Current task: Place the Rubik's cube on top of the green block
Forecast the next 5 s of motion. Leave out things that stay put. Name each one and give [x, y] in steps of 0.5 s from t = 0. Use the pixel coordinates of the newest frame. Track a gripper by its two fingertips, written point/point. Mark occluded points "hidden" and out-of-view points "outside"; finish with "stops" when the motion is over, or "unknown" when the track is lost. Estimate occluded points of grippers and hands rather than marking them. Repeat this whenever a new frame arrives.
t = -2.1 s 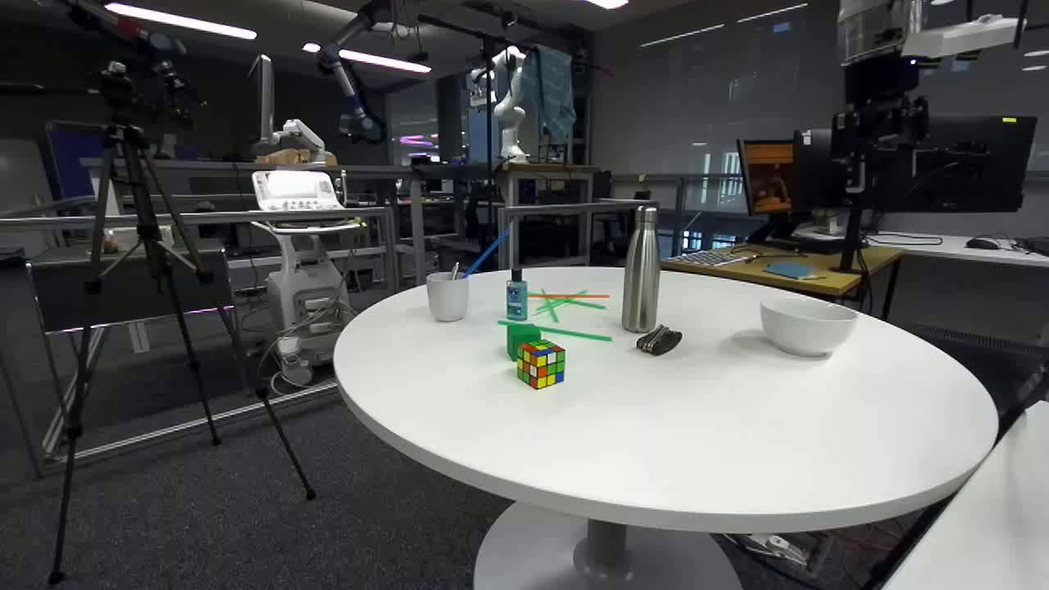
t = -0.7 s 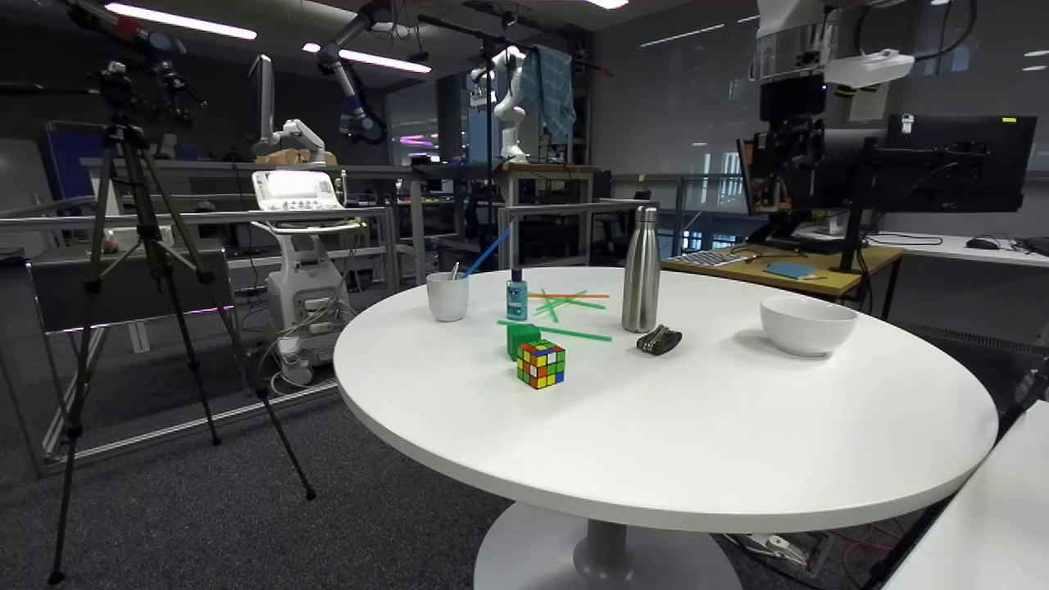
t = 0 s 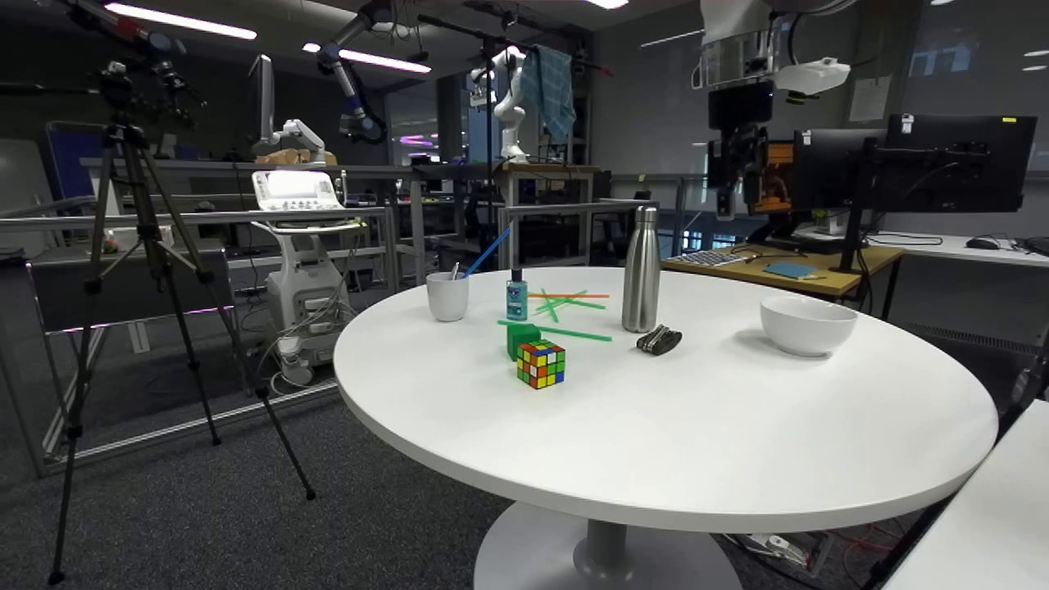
gripper: [749, 204]/[726, 220] [715, 228]/[694, 244] [674, 248]/[655, 262] [637, 260]/[620, 272] [622, 288]/[606, 301] [605, 303]/[585, 317] [595, 296]/[562, 309] [589, 303]/[549, 318] [583, 316]/[542, 332] stops

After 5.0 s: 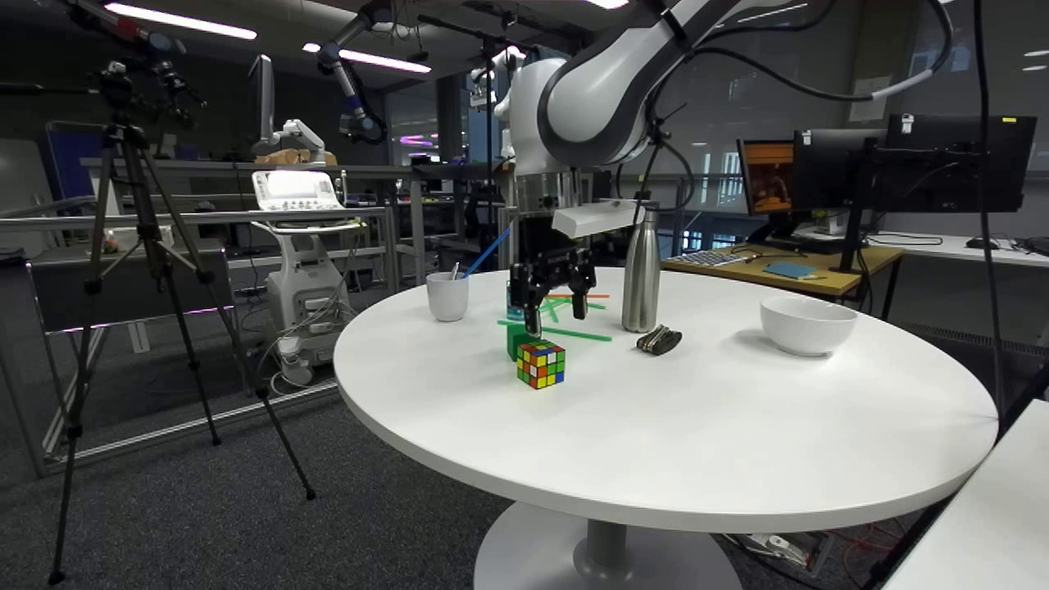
gripper: [577, 319]/[536, 335] [577, 319]/[536, 335] [576, 321]/[534, 337] [558, 323]/[516, 338] [545, 324]/[504, 338] [549, 325]/[508, 340] [554, 325]/[511, 339] [559, 335]/[513, 349] [563, 347]/[517, 362] [558, 355]/[526, 366] [554, 355]/[525, 365]

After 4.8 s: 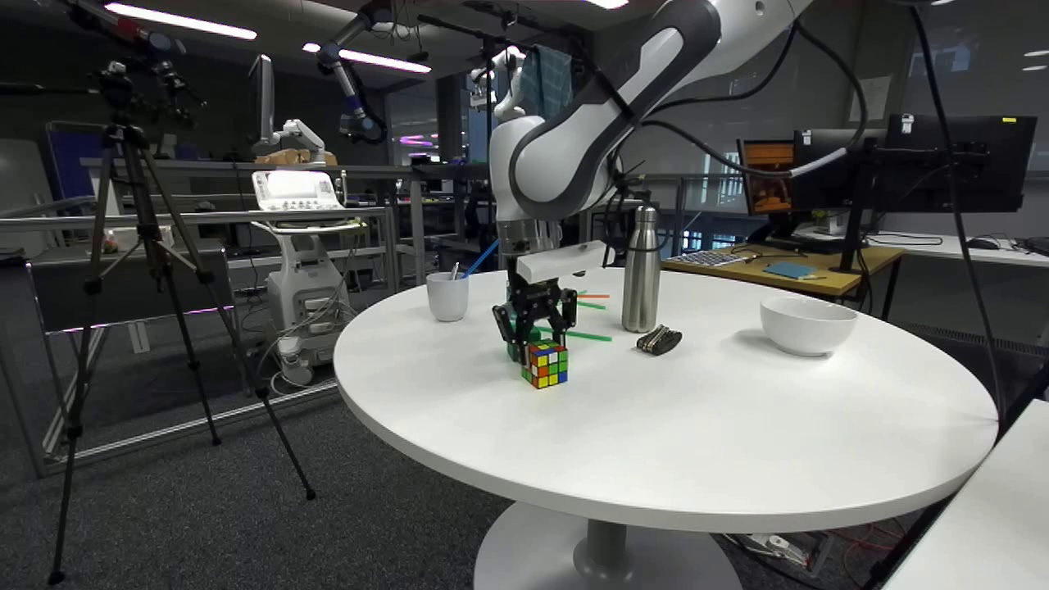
Rubik's cube: [544, 364] [538, 358] [532, 344] [530, 332] [529, 323] [532, 317] [534, 312] [534, 310] [529, 311] stops
gripper: [556, 356]/[527, 366] [550, 349]/[521, 359] [544, 336]/[515, 346] [540, 323]/[512, 333] [540, 315]/[512, 325] [543, 309]/[516, 319] [543, 304]/[516, 314] [543, 303]/[517, 313] [541, 303]/[514, 313] stops

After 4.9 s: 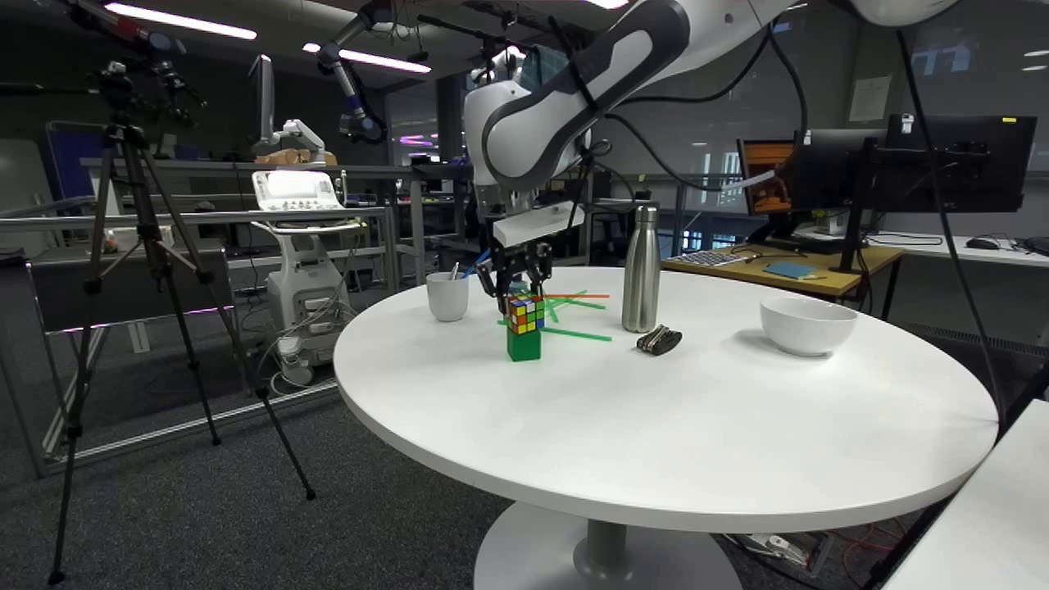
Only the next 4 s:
gripper: [534, 304]/[508, 314] [535, 304]/[508, 314] [541, 298]/[502, 312] [539, 291]/[497, 307] [524, 275]/[481, 290] [509, 243]/[465, 257] [498, 218]/[453, 232] [500, 201]/[455, 215] [505, 202]/[460, 217]

